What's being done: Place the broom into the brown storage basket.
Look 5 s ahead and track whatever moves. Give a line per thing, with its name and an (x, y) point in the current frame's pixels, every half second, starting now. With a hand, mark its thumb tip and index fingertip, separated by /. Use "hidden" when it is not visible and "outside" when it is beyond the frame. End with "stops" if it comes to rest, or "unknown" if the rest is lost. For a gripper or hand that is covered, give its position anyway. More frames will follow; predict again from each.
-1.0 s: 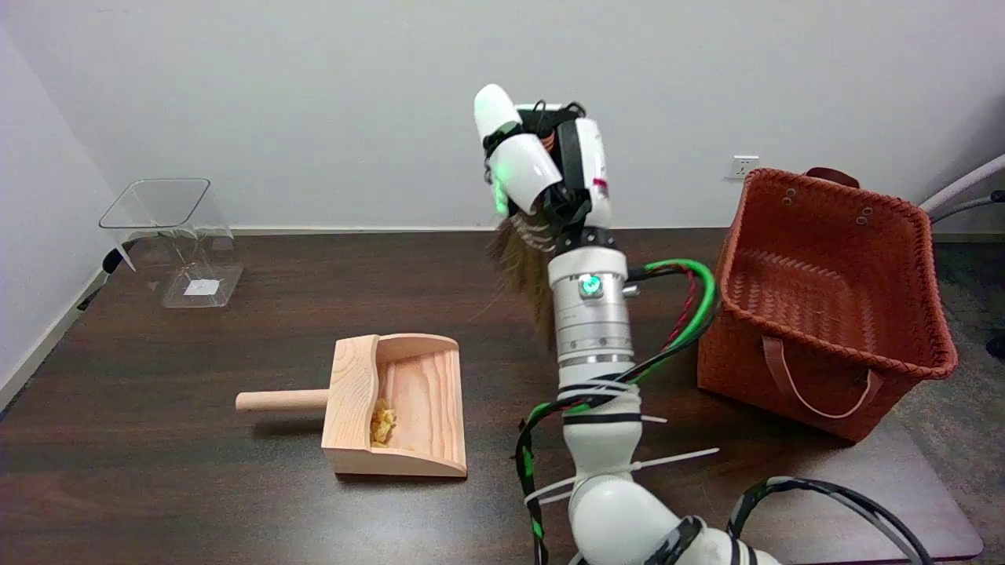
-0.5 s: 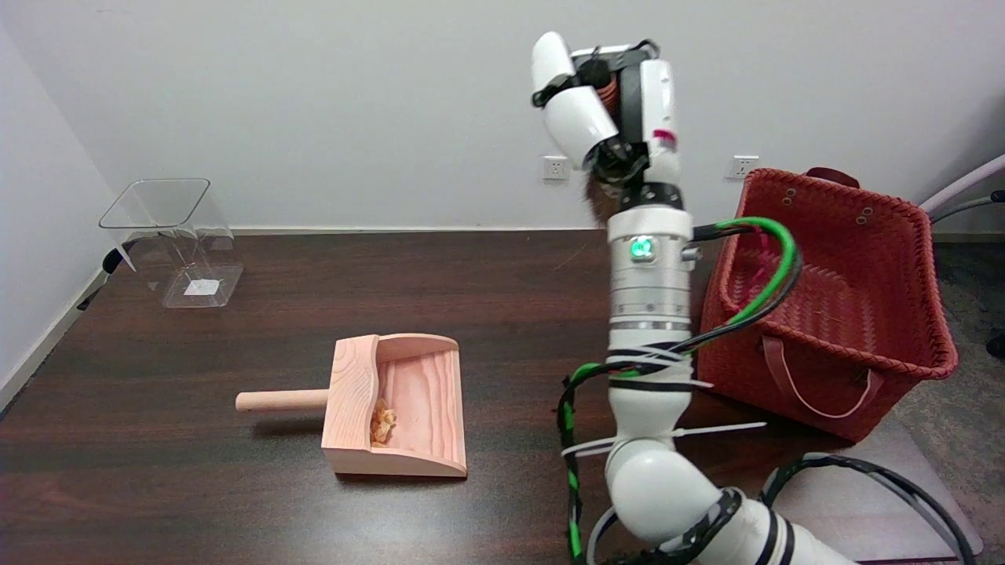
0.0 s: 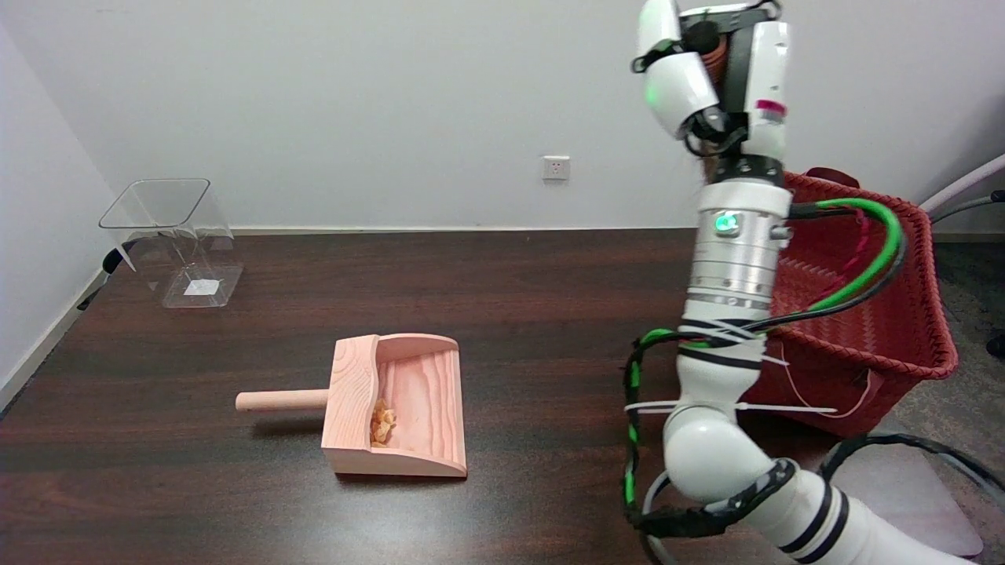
small brown bristle broom: (724, 155) (780, 169) (791, 215) (780, 254) (768, 265) (756, 276) (749, 280) stops
white five-fingered robot hand: (661, 2)/(685, 20) (740, 9)/(760, 31) (768, 67)/(785, 89) (752, 118)/(768, 137) (733, 139)/(750, 157) (714, 161)/(731, 177) (693, 171)/(730, 154) (704, 170)/(736, 139) (726, 165)/(757, 130) (740, 163)/(788, 107) (784, 127)/(854, 93)

